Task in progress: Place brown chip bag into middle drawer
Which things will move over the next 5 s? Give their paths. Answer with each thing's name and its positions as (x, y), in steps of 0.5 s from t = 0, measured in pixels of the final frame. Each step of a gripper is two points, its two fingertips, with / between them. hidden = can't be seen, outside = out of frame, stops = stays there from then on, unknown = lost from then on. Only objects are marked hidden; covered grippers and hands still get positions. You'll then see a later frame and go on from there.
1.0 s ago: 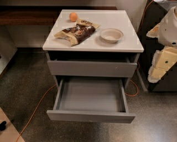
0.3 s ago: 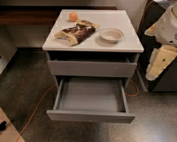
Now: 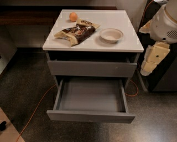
robot gripper: (144, 74)/(140, 31) (132, 64)/(127, 26) (117, 56)/(113, 22) (104, 49)/(101, 19) (93, 45)/(92, 17) (86, 43)/(85, 19) (83, 44)/(82, 22) (81, 46)/(81, 24) (80, 47)/(80, 26) (78, 43)/(78, 31) (76, 36)/(76, 33)

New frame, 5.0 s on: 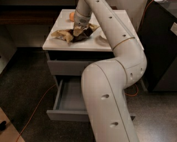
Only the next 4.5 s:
brown chip bag: (76, 34) (72, 33) (71, 30) (82, 42) (93, 65) (95, 71) (97, 78) (98, 83) (95, 87) (93, 91)
robot gripper: (76, 36)/(76, 33) (73, 32)/(73, 29) (74, 27)/(73, 24) (83, 40)/(82, 37) (92, 65)/(91, 62) (94, 71)/(93, 68) (95, 76)/(95, 73) (96, 81)/(95, 78) (95, 85)/(94, 82) (92, 90)/(91, 87)

